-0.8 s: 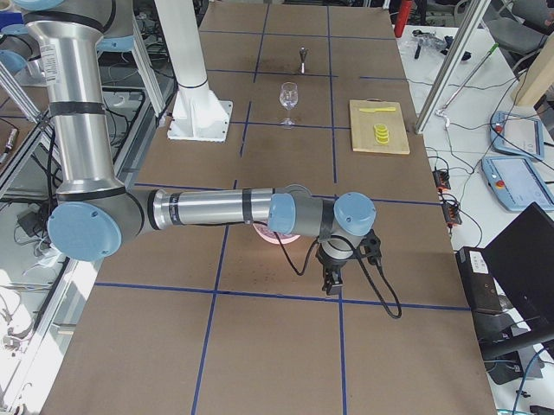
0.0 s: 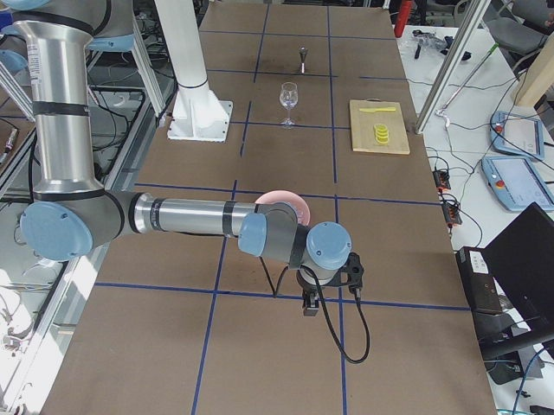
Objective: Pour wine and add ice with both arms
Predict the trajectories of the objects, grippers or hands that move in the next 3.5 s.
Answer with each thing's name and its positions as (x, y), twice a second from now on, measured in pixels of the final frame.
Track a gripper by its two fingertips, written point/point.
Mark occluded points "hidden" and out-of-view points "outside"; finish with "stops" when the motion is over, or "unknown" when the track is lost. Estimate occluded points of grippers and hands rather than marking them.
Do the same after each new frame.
robot's right gripper: (303, 276)/(303, 309) (312, 275)/(313, 308) (317, 273)/(318, 306) stops

